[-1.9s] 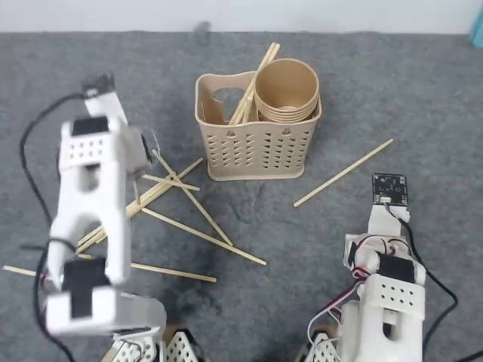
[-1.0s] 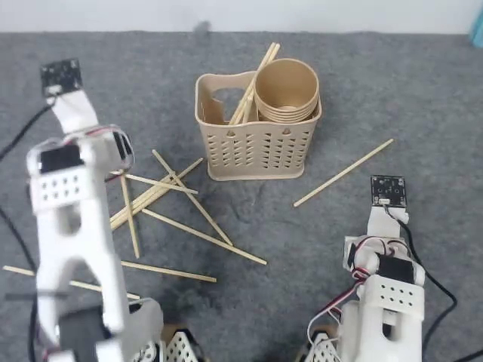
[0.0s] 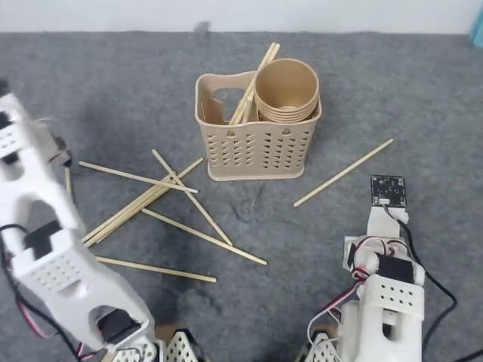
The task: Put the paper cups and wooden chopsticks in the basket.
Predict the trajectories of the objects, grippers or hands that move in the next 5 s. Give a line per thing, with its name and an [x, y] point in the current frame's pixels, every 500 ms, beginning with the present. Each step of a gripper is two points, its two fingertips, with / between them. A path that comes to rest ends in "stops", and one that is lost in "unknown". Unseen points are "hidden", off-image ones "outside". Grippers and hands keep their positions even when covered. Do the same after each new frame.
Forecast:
wooden chopstick: [72, 211] [73, 213] [73, 213] hidden hidden hidden [97, 145] [120, 96] [169, 57] [198, 78] [205, 102]
left gripper: [44, 167]/[59, 162] [39, 170]/[54, 164] [59, 169]/[75, 162] [63, 166]/[71, 163] [44, 148]/[52, 145] [35, 134]/[42, 130] [53, 97]/[62, 94] [80, 33]/[91, 32] [132, 0]/[142, 0] [172, 16]/[181, 16] [184, 47]/[201, 47]

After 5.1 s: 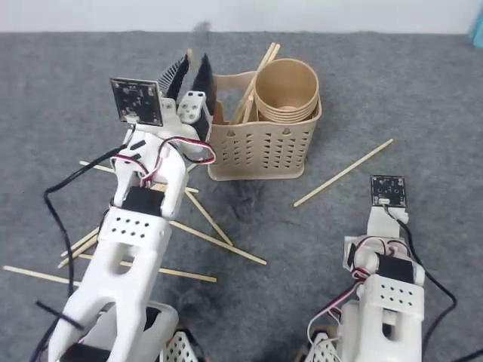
wooden chopstick: [206, 106] [237, 97] [240, 98] [243, 100] stops
wooden chopstick: [192, 198] [192, 198] [192, 198] [192, 198] [192, 198] [192, 198] [184, 198] [171, 182] [158, 154] [149, 85] [184, 54]
wooden chopstick: [139, 177] [139, 177] [139, 177] [139, 177] [139, 177] [139, 177] [134, 185] [131, 191] stops
wooden chopstick: [204, 236] [204, 236] [204, 236] [204, 236] [204, 236] [204, 236] [192, 252] [184, 263] stops
wooden chopstick: [115, 225] [115, 225] [115, 225] [115, 225] [115, 225] [115, 225] [106, 237] [99, 246] stops
left gripper: [186, 54]/[205, 54] [101, 54]/[125, 49] [111, 101]/[132, 94] [121, 149]/[139, 139] [127, 151]/[143, 141] [142, 158]/[156, 150] [147, 155]/[157, 149] [138, 131]/[146, 128] [123, 99]/[132, 95] [106, 45]/[116, 41] [131, 10]/[143, 7]

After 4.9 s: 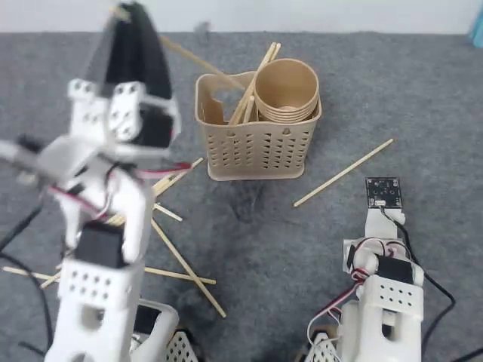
wooden chopstick: [180, 50] [202, 70] [210, 104] [214, 125] stops
wooden chopstick: [244, 130] [244, 130] [247, 128] [251, 127] stops
left gripper: [122, 6]/[135, 3] [168, 24]/[177, 21] [195, 51]/[228, 55] [182, 82]/[215, 86] [143, 144]/[155, 142] [136, 194]/[144, 190] [136, 205]/[144, 202] stops
right gripper: [371, 249]/[378, 250] [371, 249]/[378, 250] [371, 249]/[378, 250] [371, 249]/[378, 250] [372, 248]/[379, 249] [389, 234]/[396, 236] [402, 190]/[413, 195] [391, 149]/[404, 158] [381, 138]/[395, 148] [389, 136]/[400, 145] [386, 139]/[393, 146]

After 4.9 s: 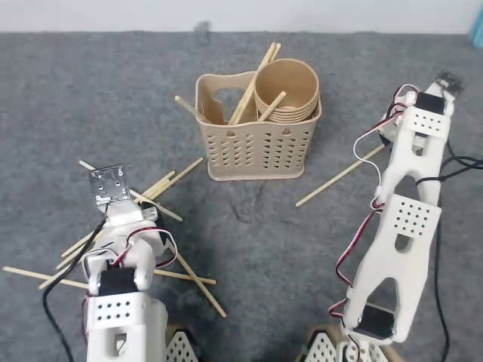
wooden chopstick: [346, 172] [342, 170] [349, 172] [356, 174] [359, 164] [344, 144] [301, 108] [259, 72] [249, 101] [241, 115] [241, 114]
right gripper: [386, 140]/[393, 146] [385, 139]/[390, 144] [390, 132]/[396, 137] [395, 125]/[402, 130] [401, 111]/[408, 116] [382, 87]/[390, 91] [327, 48]/[335, 51] [271, 9]/[279, 11] [270, 57]/[281, 58] [264, 76]/[285, 76] [314, 96]/[333, 96]

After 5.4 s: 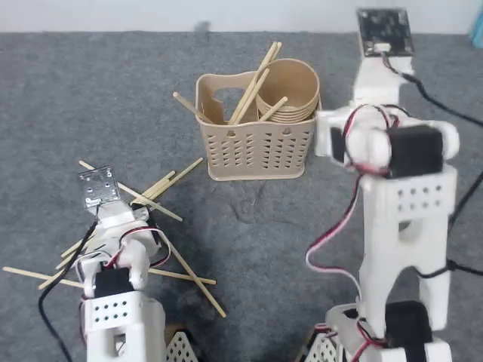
wooden chopstick: [131, 191] [131, 191] [131, 191] [131, 191] [131, 191] [131, 191] [131, 191] [106, 194] [94, 188] [96, 186] [98, 127]
left gripper: [129, 207]/[137, 204] [118, 204]/[126, 200] [106, 200]/[115, 196] [90, 189]/[101, 183] [73, 177]/[87, 168] [71, 171]/[85, 162] [79, 170]/[91, 162] [66, 157]/[72, 152] [49, 143]/[56, 138] [49, 129]/[57, 124] [38, 58]/[48, 53]
right gripper: [355, 112]/[372, 112] [352, 157]/[365, 157] [349, 202]/[358, 202] [347, 213]/[356, 213] stops

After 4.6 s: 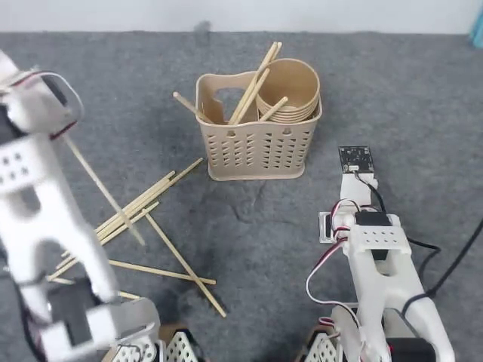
wooden chopstick: [97, 180] [98, 114] [137, 99] [175, 84] [207, 73] [212, 81] [216, 89] stops
left gripper: [49, 121]/[57, 115] [35, 42]/[46, 38] [89, 27]/[99, 24] [142, 12]/[151, 11] [176, 5]/[184, 5] [131, 30]/[141, 30] [87, 55]/[97, 55] [99, 95]/[109, 96] [125, 139]/[135, 142] [152, 183]/[162, 188] [153, 187]/[165, 193]

